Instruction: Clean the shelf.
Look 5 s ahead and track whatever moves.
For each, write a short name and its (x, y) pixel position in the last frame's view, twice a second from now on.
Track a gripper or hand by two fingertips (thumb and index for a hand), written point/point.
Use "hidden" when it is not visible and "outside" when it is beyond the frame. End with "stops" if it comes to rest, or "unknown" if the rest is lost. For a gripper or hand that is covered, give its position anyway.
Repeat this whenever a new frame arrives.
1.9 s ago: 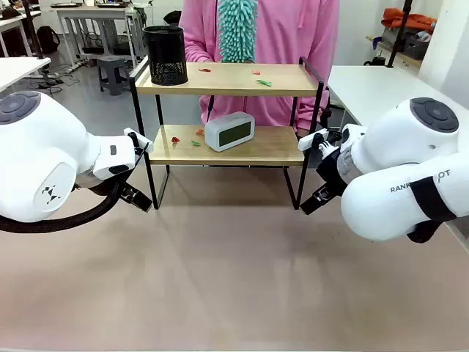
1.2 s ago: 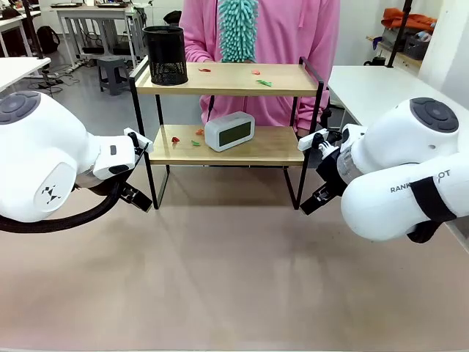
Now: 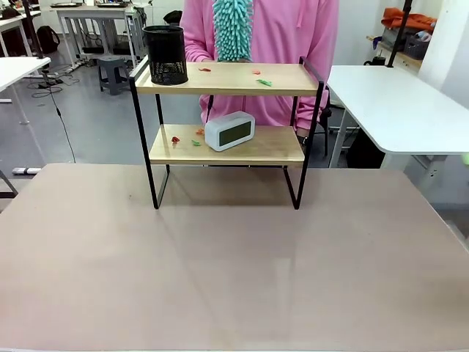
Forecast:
turquoise microfiber duster: (232, 26) (196, 23) (117, 28) (107, 51) (97, 75) (96, 77) (96, 78) (95, 78) (94, 77) (93, 76) (94, 73)
hand on the left: (228, 51)/(244, 59) (206, 51)/(201, 55) (161, 47)/(148, 53) (151, 52)/(142, 62) (141, 57)/(136, 70) (139, 57)/(135, 71) (139, 58)/(135, 72) (138, 58)/(134, 72) (137, 57)/(134, 71) (143, 55)/(139, 68) (153, 53)/(148, 63)
robot's left gripper: outside outside outside outside outside outside/(11, 104) (44, 64)/(57, 108) (59, 62)/(68, 105) (69, 78)/(72, 94) (71, 85)/(71, 88) (71, 85)/(72, 91)
robot's right gripper: (461, 185)/(452, 161) outside outside stops

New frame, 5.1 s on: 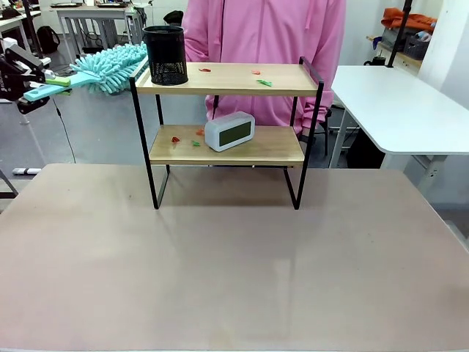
turquoise microfiber duster: (94, 73) (77, 79) (31, 116) (34, 149) (33, 153) (33, 153) (34, 132) (37, 82) (40, 32) (46, 36) (90, 27)
black mesh pen holder: (166, 56) (166, 56) (166, 56) (166, 56) (166, 56) (187, 41) (222, 22) (235, 27) (248, 32) (256, 31) (269, 24)
hand on the left: (155, 53)/(149, 62) outside (192, 133)/(187, 143) (190, 130)/(184, 142) (193, 59)/(138, 37) (204, 37)/(159, 12) (225, 15)/(216, 12) (235, 18)/(233, 18) (245, 21)/(250, 23) (253, 21)/(257, 24) (267, 12)/(272, 13)
hand on the right: (300, 151)/(304, 162) (304, 156)/(307, 168) (295, 150)/(299, 161) (293, 150)/(297, 161) (294, 150)/(297, 161) (294, 150)/(297, 161) (294, 150)/(297, 161) (295, 153)/(298, 164) (296, 155)/(300, 166) (299, 157)/(303, 168) (304, 161)/(308, 173)
robot's left gripper: (71, 85)/(72, 91) (53, 92)/(54, 98) outside outside outside outside outside outside outside outside (47, 13)/(43, 18)

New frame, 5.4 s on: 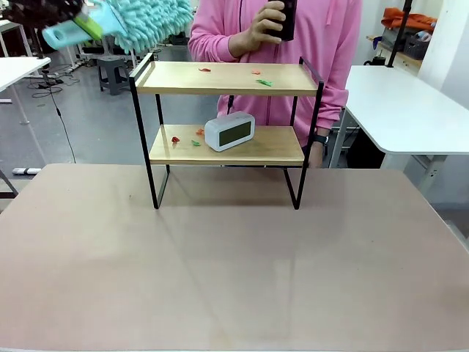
turquoise microfiber duster: (126, 19) (140, 40) (152, 54) (173, 61) (196, 64) (213, 68) (199, 89) (168, 87) (131, 55) (49, 39) (26, 111)
black mesh pen holder: (280, 18) (282, 15) (281, 15) (283, 17) (285, 17) (287, 19) (288, 20) (289, 20) (288, 21) (284, 20) (267, 20)
long red paper scrap: (204, 70) (204, 70) (204, 70) hidden hidden hidden hidden (258, 265) stops
orange paper scrap: (256, 72) (256, 72) (256, 72) (256, 72) (256, 72) (270, 75) (276, 133) (277, 202) (277, 216) stops
long green paper scrap: (265, 83) (265, 83) (265, 83) (265, 83) (265, 83) (267, 83) hidden (302, 217) stops
hand on the left: (278, 4)/(284, 5) (282, 2)/(288, 3) (281, 3)/(287, 4) (283, 5)/(288, 6) (285, 6)/(290, 8) (286, 7)/(291, 9) (287, 8)/(292, 9) (288, 9)/(293, 10) (287, 9)/(293, 10) (283, 8)/(288, 9) (268, 8)/(268, 6)
robot's left gripper: (99, 34)/(94, 38) (120, 63)/(114, 65) (131, 77)/(125, 78) (152, 91)/(146, 92) (174, 90)/(168, 90) (189, 92)/(184, 92) (159, 97)/(155, 98) (75, 82)/(76, 85) (53, 54)/(54, 59) outside outside

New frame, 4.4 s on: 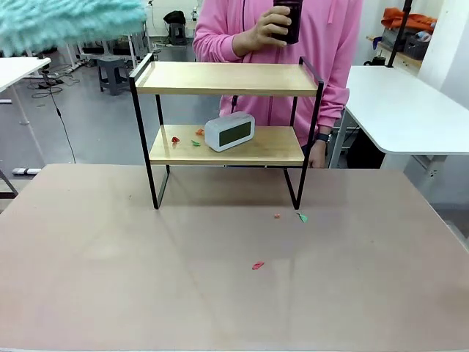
turquoise microfiber duster: (55, 21) (26, 111) (26, 111) (26, 111) (26, 111) (26, 111) (32, 110) (49, 148) (70, 171) (82, 151) (79, 160)
black mesh pen holder: (286, 21) (278, 17) (224, 34) (182, 48) stops
white digital clock: (229, 131) (229, 131) (229, 131) (230, 124) (235, 90) (240, 55) (240, 26) (233, 18) (232, 20) (249, 21) (270, 19)
hand on the left: (285, 9)/(290, 10) (276, 4)/(281, 5) (236, 22)/(217, 12) (206, 36)/(172, 19) (214, 37)/(201, 28) (222, 39)/(231, 38) (226, 32)/(245, 32) (222, 26)/(239, 22) (221, 27)/(237, 25) (237, 26)/(255, 25) (258, 21)/(276, 23)
hand on the right: (309, 163)/(314, 175) (309, 161)/(314, 173) (308, 160)/(313, 172) (307, 159)/(311, 171) (303, 158)/(307, 169) (299, 156)/(303, 167) (296, 156)/(300, 167) (295, 156)/(299, 167) (296, 156)/(299, 167) (301, 158)/(304, 169) (306, 162)/(311, 174)

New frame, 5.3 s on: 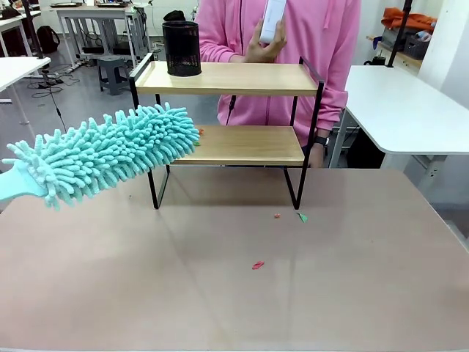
turquoise microfiber duster: (79, 160) (97, 163) (123, 154) (139, 139) (153, 143) (164, 141) (175, 141) (187, 150) (189, 190) (171, 211) (128, 189)
crumpled red paper scrap: hidden hidden hidden (175, 139) (175, 139) hidden hidden hidden (248, 236) stops
orange paper scrap: (199, 132) (199, 132) (199, 132) (199, 132) (199, 132) (199, 132) (205, 132) (226, 138) (259, 191) hidden hidden
hand on the left: (261, 20)/(279, 21) (262, 22)/(280, 24) (265, 22)/(282, 26) (265, 23)/(282, 26) (265, 23)/(283, 26) (267, 23)/(285, 27) (267, 25)/(285, 29) stops
robot's left gripper: outside (18, 203)/(17, 207) (86, 187)/(81, 189) (121, 169)/(116, 171) (143, 176)/(138, 178) (154, 175)/(149, 177) (166, 169)/(161, 170) (173, 180)/(168, 181) (163, 205)/(159, 206) (108, 228)/(107, 229) (62, 213)/(63, 216)

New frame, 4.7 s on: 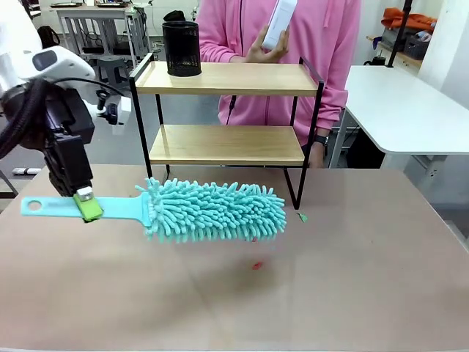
turquoise microfiber duster: (160, 210) (107, 175) (55, 140) (23, 121) (23, 125) (23, 128) (30, 118) (45, 88) (60, 58) (103, 89) (123, 175)
white digital clock: (279, 24) (279, 24) (278, 24) (269, 37) (247, 68) (224, 100) (212, 120) (216, 122) (219, 125) stops
hand on the left: (267, 26)/(284, 31) (266, 26)/(283, 31) (265, 26)/(282, 31) (258, 36)/(271, 43) (243, 62)/(244, 73) (227, 87)/(216, 102) (218, 104)/(200, 120) (219, 108)/(203, 120) (220, 113)/(206, 120) outside outside
robot's left gripper: (98, 220)/(97, 223) outside outside outside outside outside outside outside outside outside outside
robot's right gripper: outside outside outside outside outside outside outside outside outside (462, 125)/outside (322, 137)/(332, 105)

